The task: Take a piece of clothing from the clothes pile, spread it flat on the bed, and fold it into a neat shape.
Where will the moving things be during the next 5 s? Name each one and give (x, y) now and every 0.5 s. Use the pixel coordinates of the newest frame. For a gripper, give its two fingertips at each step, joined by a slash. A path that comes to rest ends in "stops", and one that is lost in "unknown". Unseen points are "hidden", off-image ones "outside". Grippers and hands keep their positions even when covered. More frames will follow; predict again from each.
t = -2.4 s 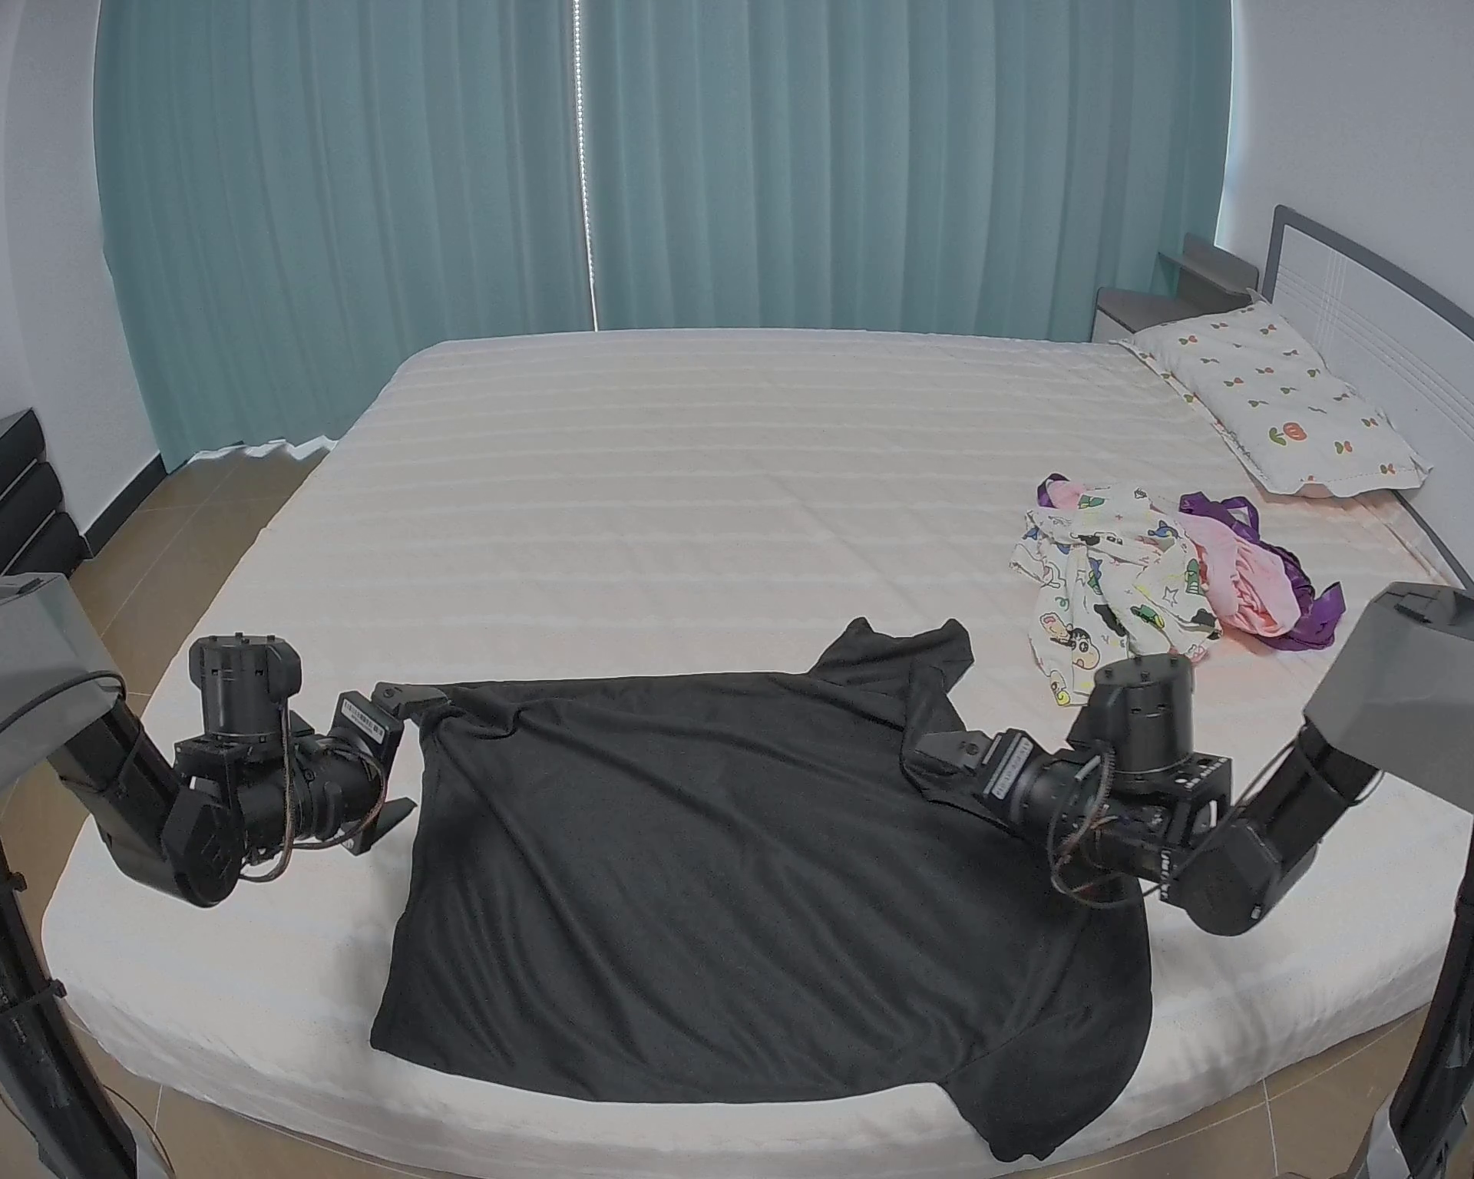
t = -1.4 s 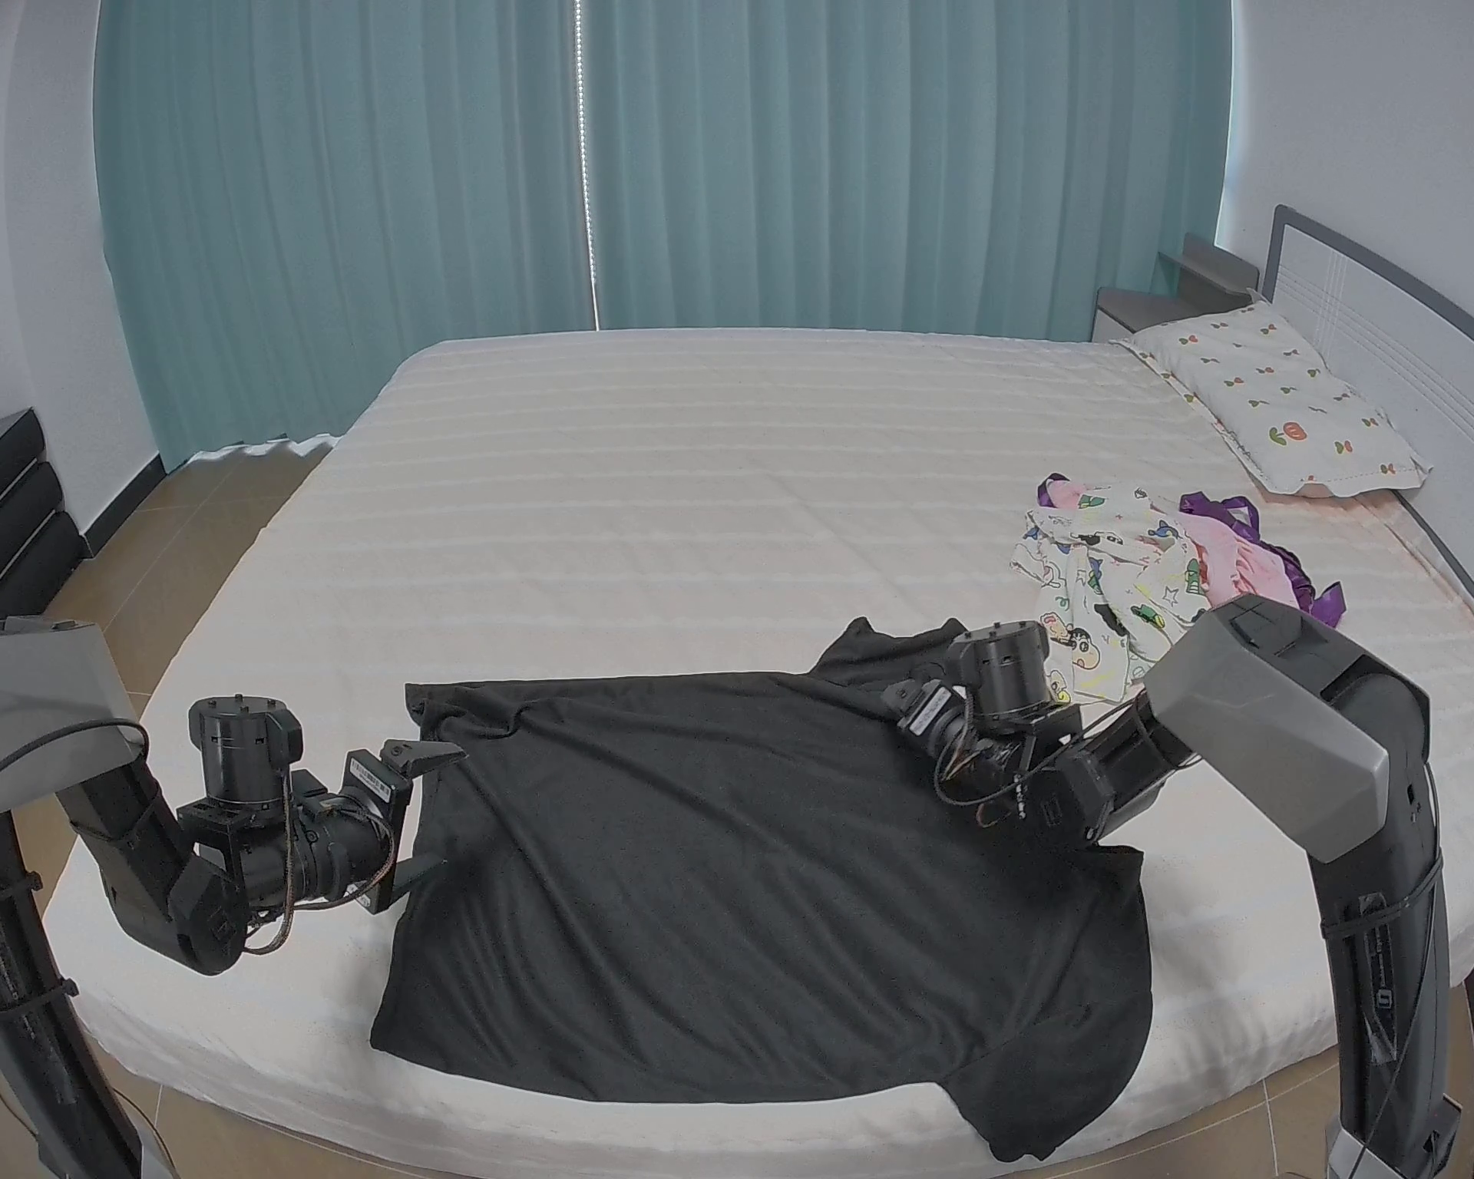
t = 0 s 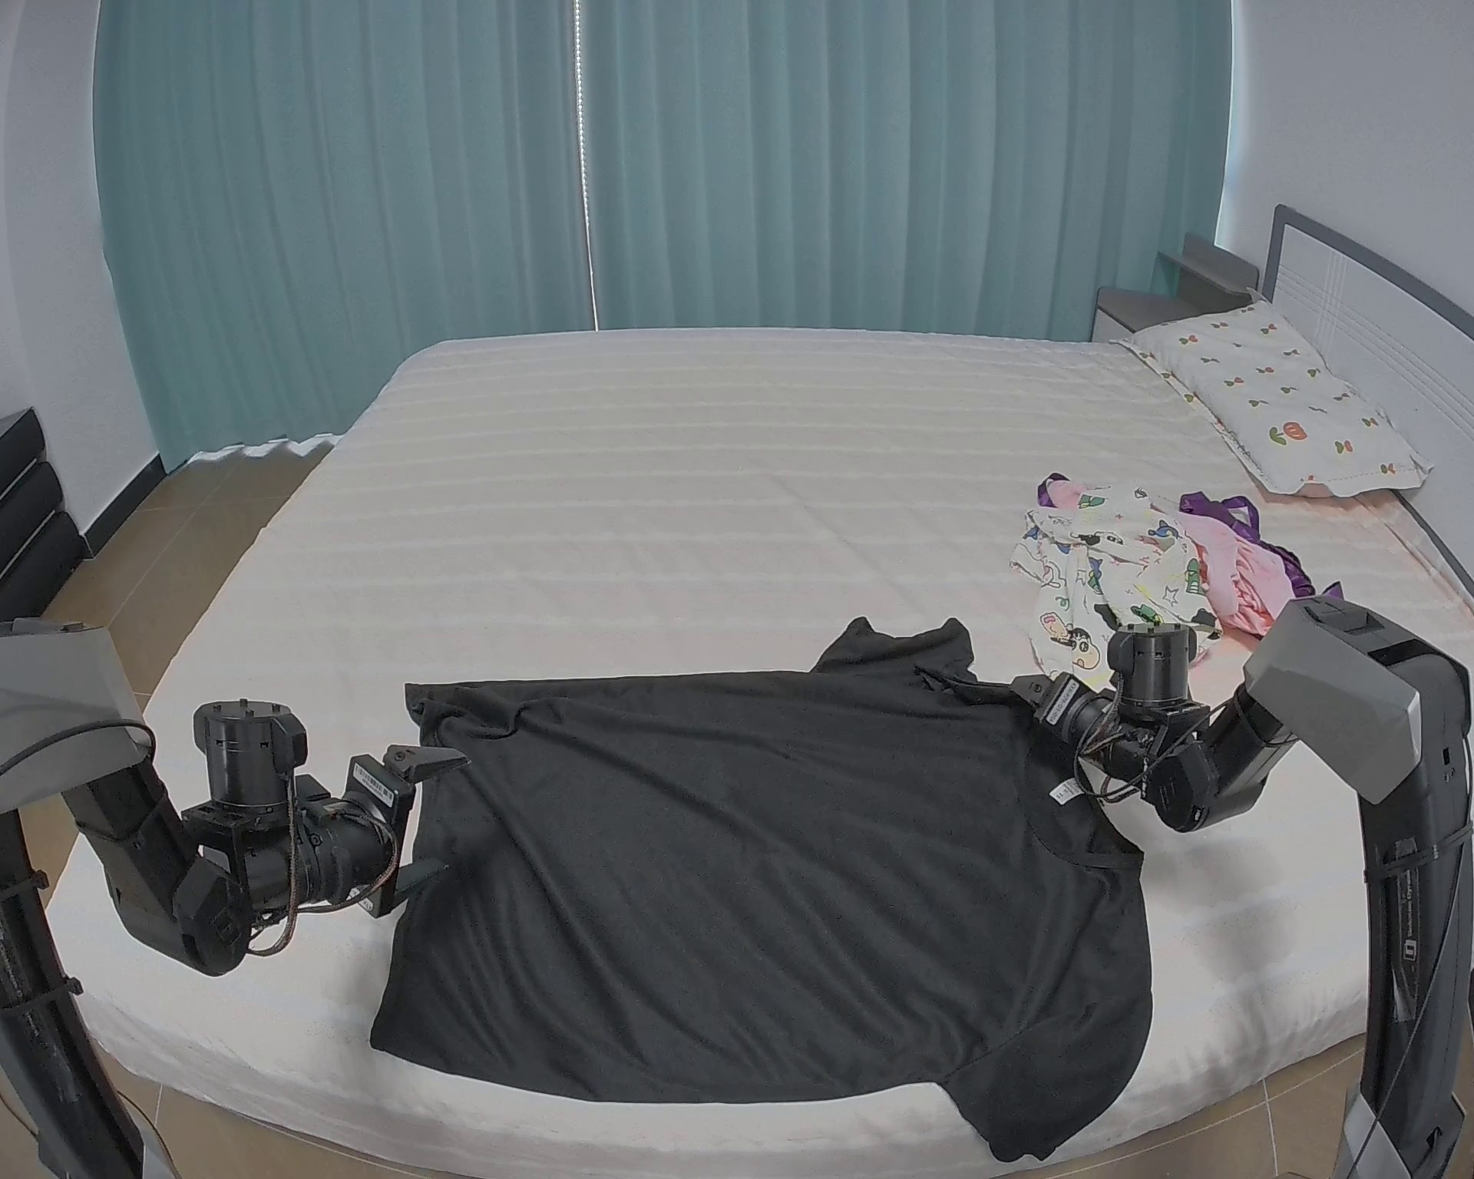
black T-shirt: (771, 882) (776, 877) (778, 875) (780, 853) (779, 822) (778, 811) (778, 811) (777, 812) (775, 814) (772, 817) (769, 826)
robot's left gripper: (441, 861)/(464, 760) (443, 864)/(467, 764) (442, 866)/(466, 766) (425, 886)/(448, 783) (390, 941)/(432, 855) (390, 979)/(447, 904) (407, 972)/(464, 899) (422, 964)/(426, 960) (391, 977)/(395, 973) (390, 980)/(394, 977) (388, 1022)/(392, 1020)
robot's right gripper: (1020, 678)/(1080, 725) (1060, 669)/(1063, 672) (1036, 663)/(1091, 713) (1086, 718)/(1143, 775) (1131, 795)/(1180, 861) (1127, 835)/(1176, 898) (1120, 837)/(1170, 900) (1098, 888)/(1152, 943) (1076, 921)/(1134, 966) (1098, 970)/(1101, 972) (1133, 1002)/(1137, 1004)

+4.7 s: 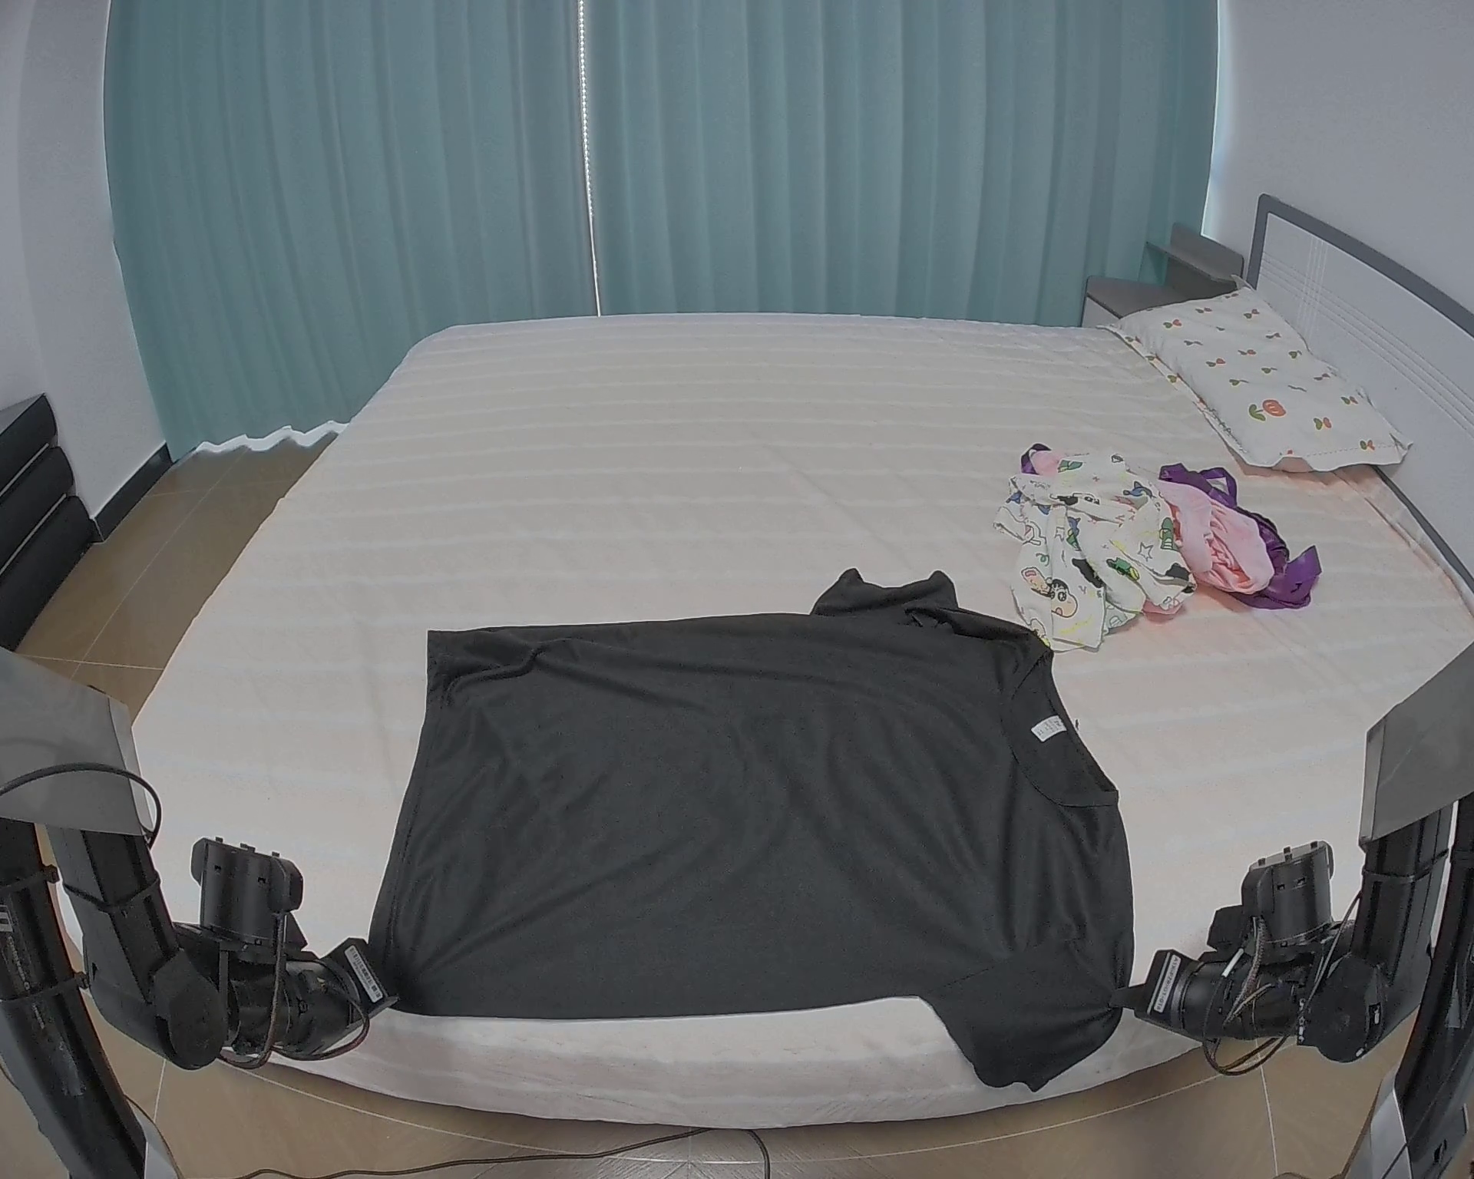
black T-shirt: (771, 818) (767, 831) (767, 831) (775, 832) (783, 833) (788, 845) (789, 872) (789, 900) (790, 925) (790, 946) (790, 946)
robot's left gripper: (389, 996)/(394, 993) (387, 1037)/(392, 1034) (349, 1040)/(427, 1001) (338, 971)/(404, 908) (339, 954)/(401, 885) (352, 960)/(412, 891) (353, 959)/(413, 889) (355, 959)/(412, 886) (362, 952)/(414, 874) (364, 957)/(417, 881) (367, 963)/(420, 887)
robot's right gripper: (1118, 995)/(1122, 997) (1135, 1010)/(1138, 1011) (1097, 985)/(1168, 1008) (1111, 894)/(1168, 936) (1107, 890)/(1162, 933) (1089, 844)/(1137, 894) (1035, 732)/(1088, 792) (948, 575)/(1006, 653) (910, 601)/(970, 674) (898, 618)/(961, 689) (893, 609)/(952, 680)

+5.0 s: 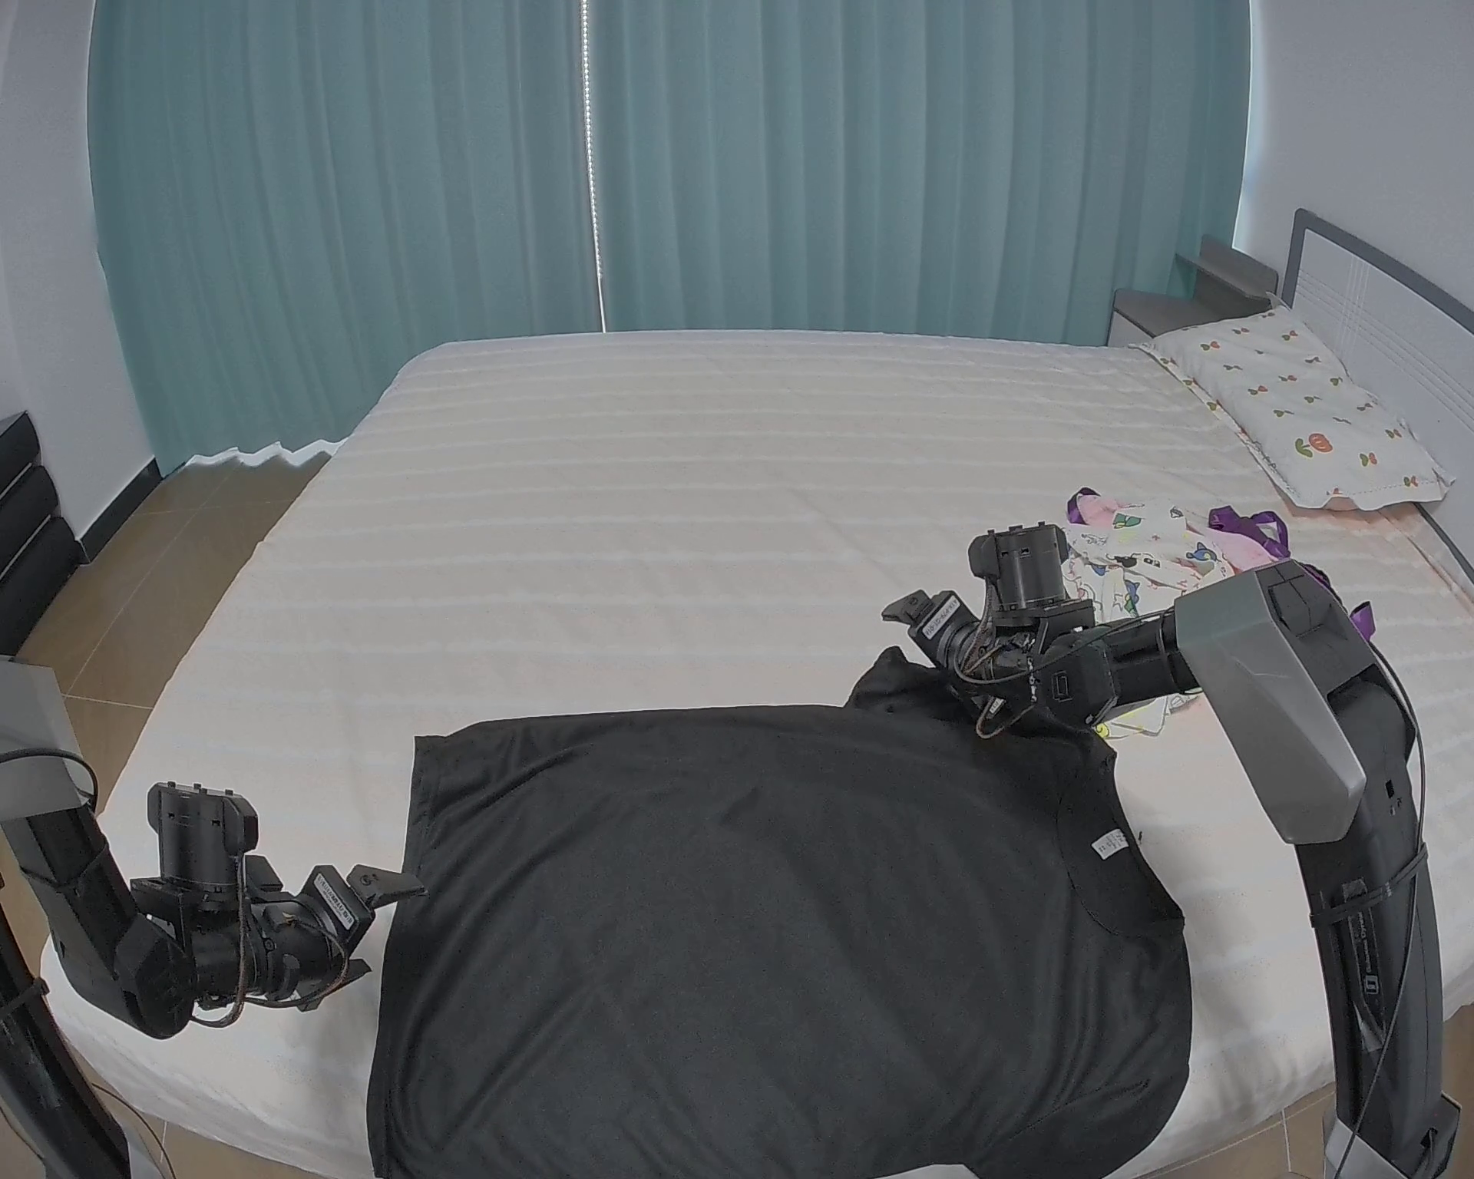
robot's right gripper: (893, 609)/(952, 680) (888, 576)/(938, 647) (897, 593)/(956, 663) (912, 592)/(972, 661) (960, 588)/(1025, 647) (977, 645)/(1000, 664) (1019, 553)/(1022, 557) (1015, 539)/(1030, 555) (986, 596)/(1049, 635) (1027, 643)/(1051, 654) (1047, 657)/(1066, 665)

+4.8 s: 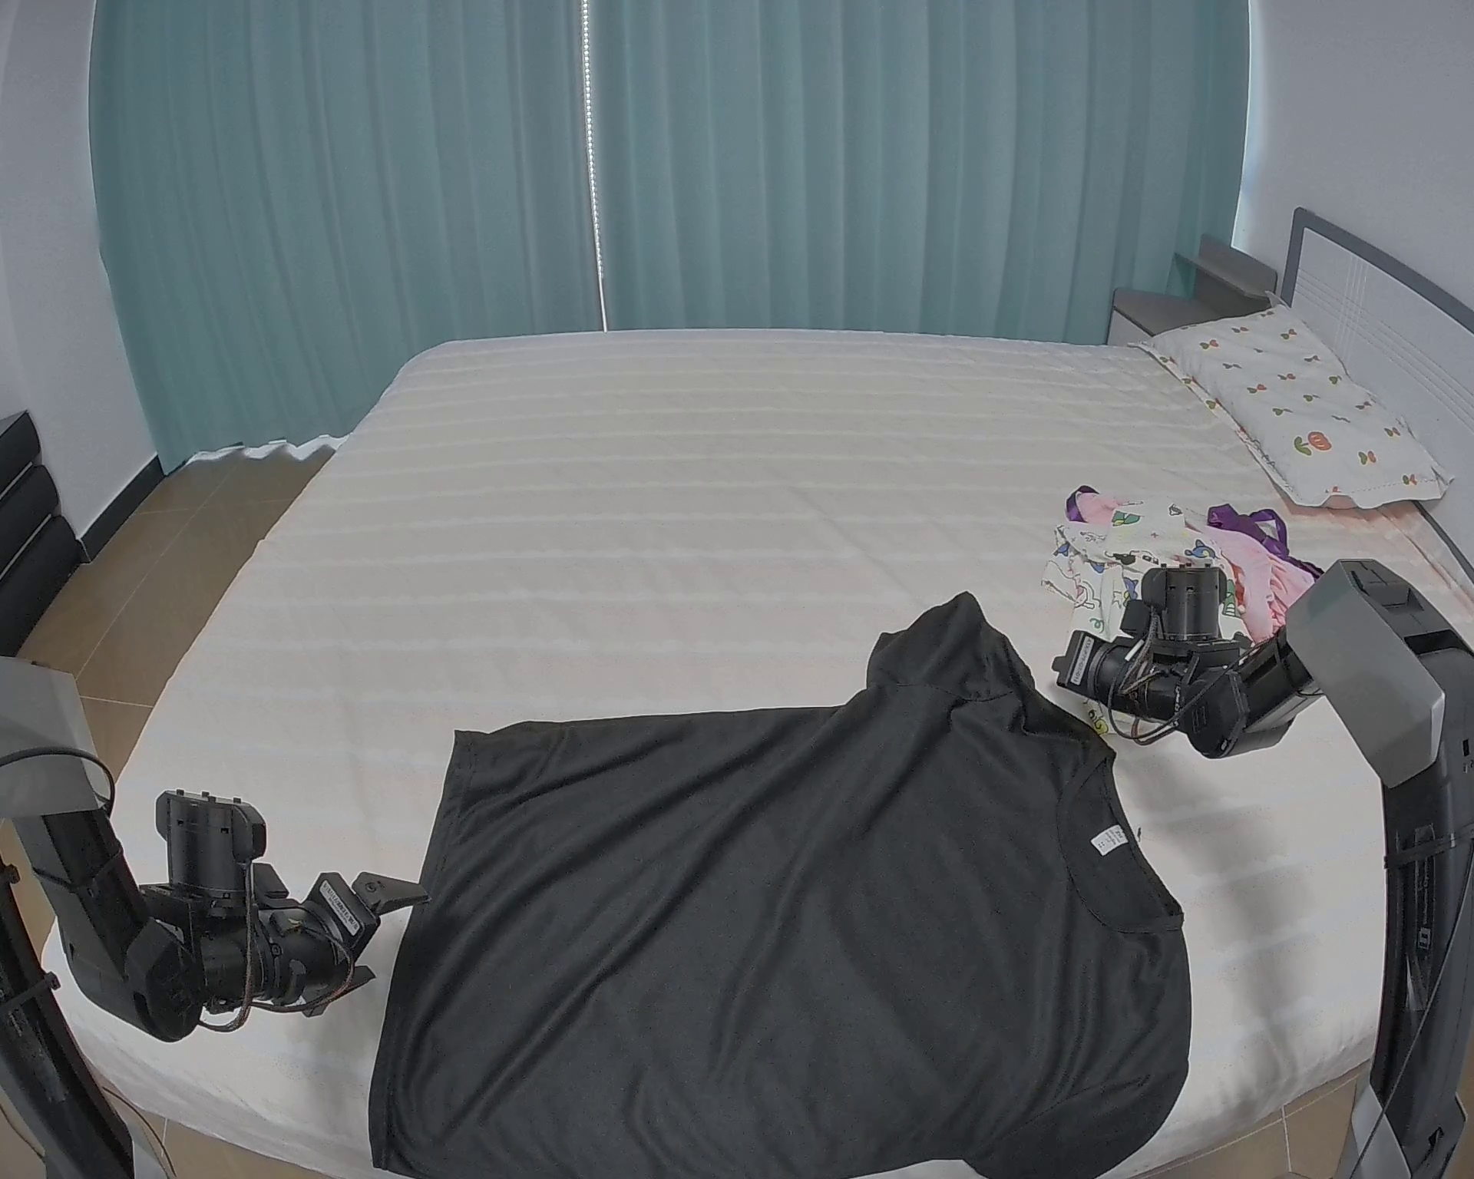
black T-shirt: (801, 935) (801, 935) (801, 935) (801, 935) (801, 935) (801, 935) (800, 933) (792, 922) (786, 911) stops
robot's left gripper: (371, 970)/(424, 895) (372, 970)/(424, 895) (371, 969)/(424, 894) (352, 906)/(399, 825) (362, 751)/(411, 672) (446, 739)/(509, 678) (476, 728)/(490, 718) (451, 663)/(455, 659) (419, 663)/(424, 659) (414, 672)/(418, 668) (395, 707)/(454, 649)
robot's right gripper: (1058, 658)/(1062, 660) (996, 638)/(1064, 665) (1040, 683)/(1043, 684) (1074, 689)/(1079, 691) (1042, 674)/(1104, 712) (1021, 677)/(1084, 717) (1019, 677)/(1082, 716) (1049, 697)/(1056, 701) (1052, 683)/(1056, 686) (1044, 633)/(1061, 645) (1021, 629)/(1083, 671)

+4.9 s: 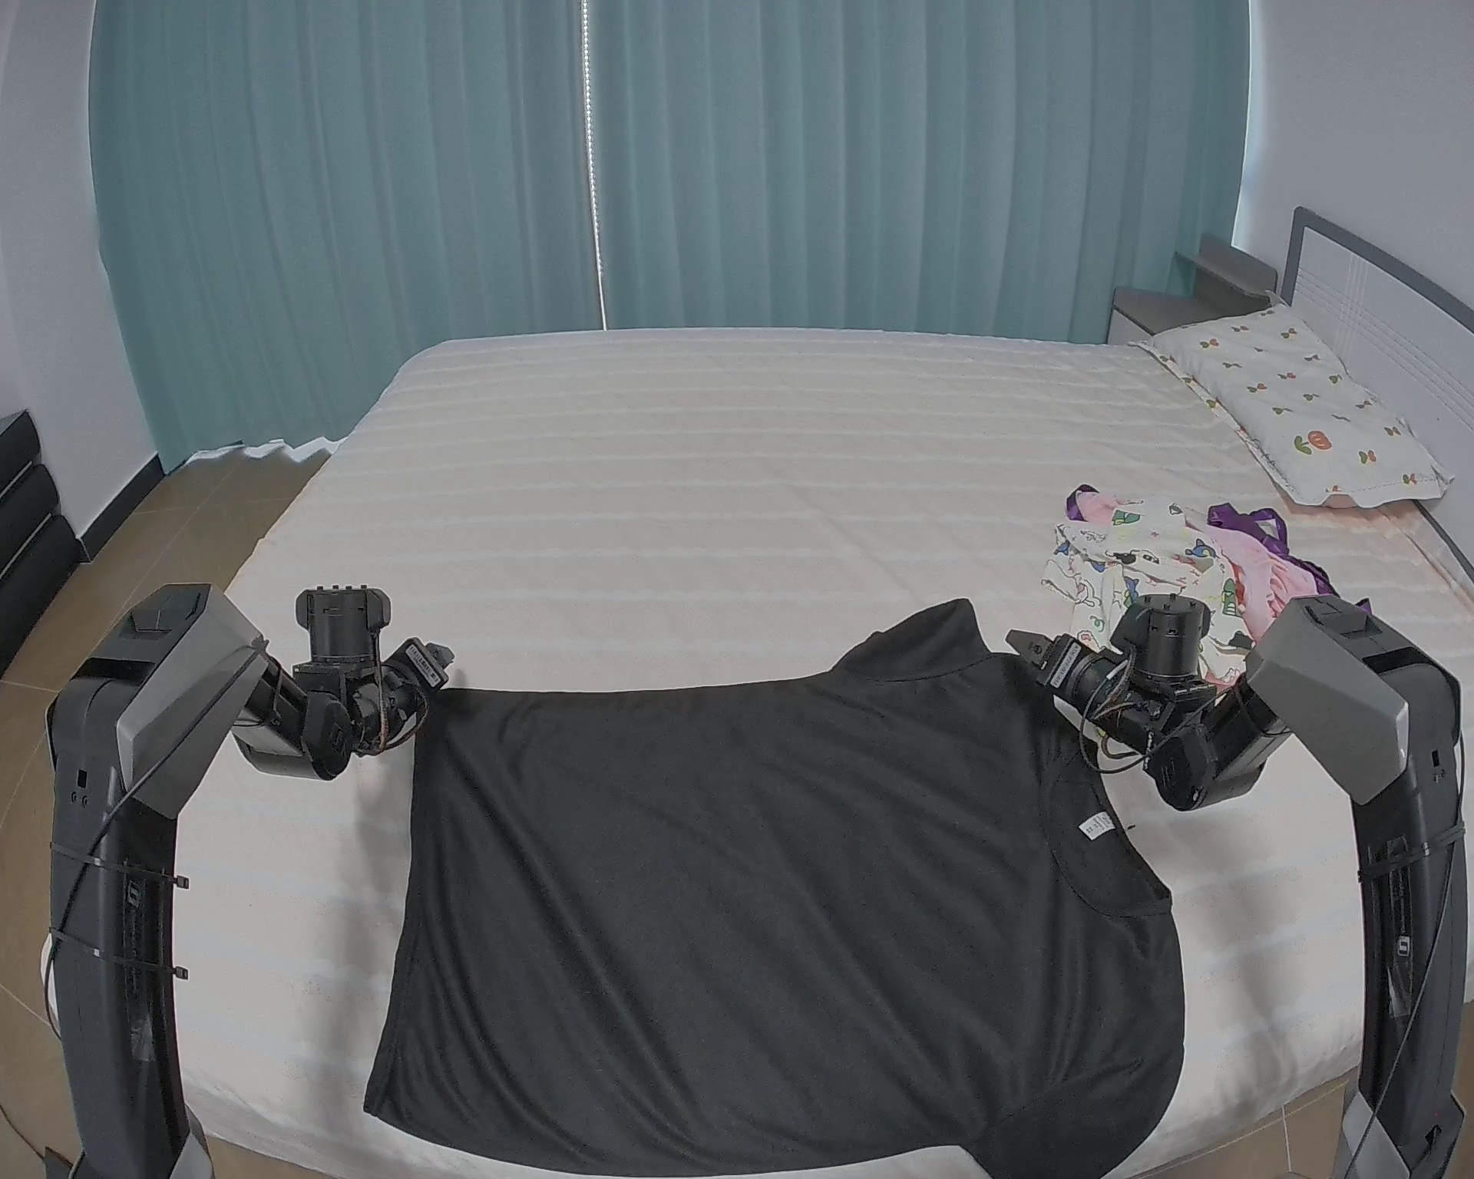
black T-shirt: (783, 912) (783, 912) (787, 889) (791, 844) (792, 823) (794, 814) (795, 811) (792, 811) (797, 801) stops
robot's left gripper: (400, 706)/(451, 658) (371, 719)/(428, 652) (339, 869)/(389, 790) (350, 1010)/(397, 933) (368, 1016)/(421, 945) (386, 1022)/(441, 953) (410, 996)/(462, 932) (421, 988)/(425, 984) (417, 920)/(419, 915) (390, 907)/(392, 902) (391, 907)/(392, 902)
robot's right gripper: (1016, 631)/(1077, 672) (1062, 651)/(1122, 704) (1110, 756)/(1164, 825) (1143, 881)/(1189, 951) (1148, 867)/(1192, 937) (1150, 861)/(1194, 931) (1145, 868)/(1190, 937) (1138, 871)/(1184, 938) (1123, 894)/(1179, 949) (1107, 895)/(1167, 929) (1094, 886)/(1141, 912)

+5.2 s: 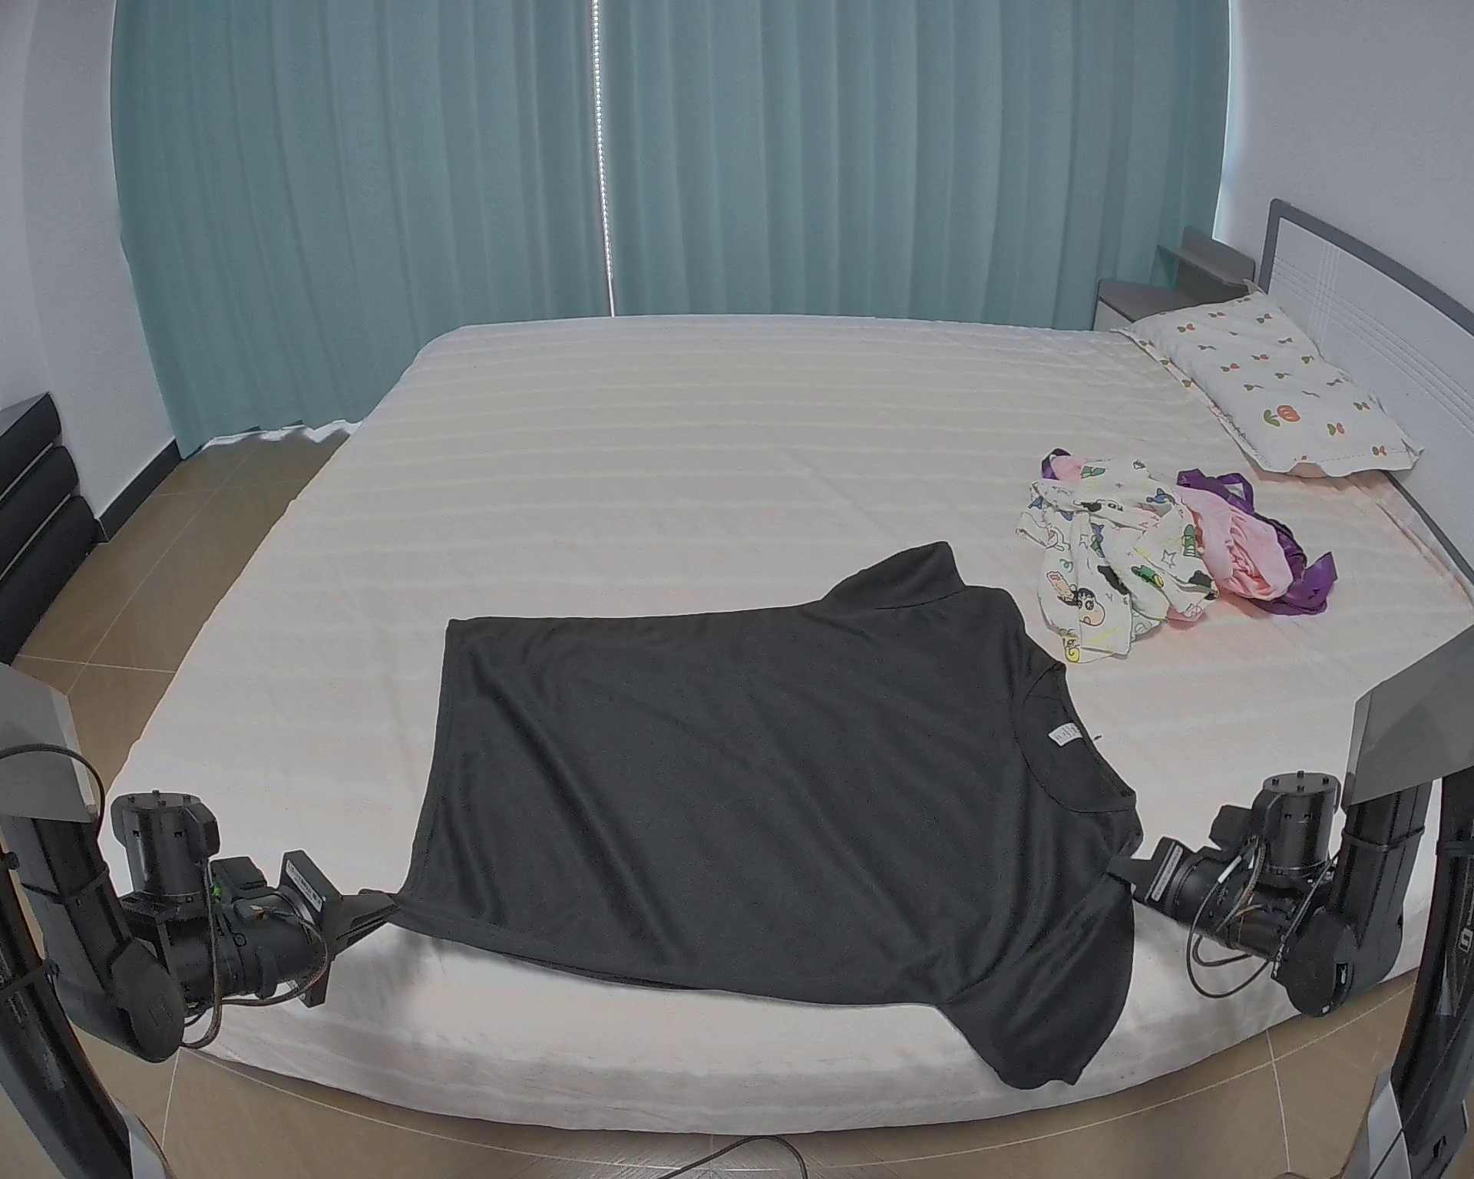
black T-shirt: (795, 792) (785, 769) (785, 769) (785, 769) (785, 769) (787, 772) (791, 779) (792, 795) (782, 807) (777, 817) (767, 841)
robot's left gripper: (391, 908)/(392, 903) (392, 910)/(394, 905) (393, 911)/(394, 906) (394, 911)/(395, 905) (394, 909)/(395, 904) (394, 908)/(395, 903) (384, 901)/(385, 895) (361, 910)/(363, 906) (396, 988)/(400, 985) (384, 1028)/(389, 1025) (366, 1062)/(371, 1060)
robot's right gripper: (1116, 859)/(1122, 863) (1116, 764)/(1121, 767) (1105, 772)/(1162, 807) (1067, 911)/(1130, 943) (1032, 949)/(1098, 979) (1067, 965)/(1070, 967) (1128, 982)/(1132, 984) (1166, 1010)/(1170, 1011) (1185, 1004)/(1189, 1005) (1197, 1010)/(1201, 1011) (1197, 1025)/(1201, 1026)

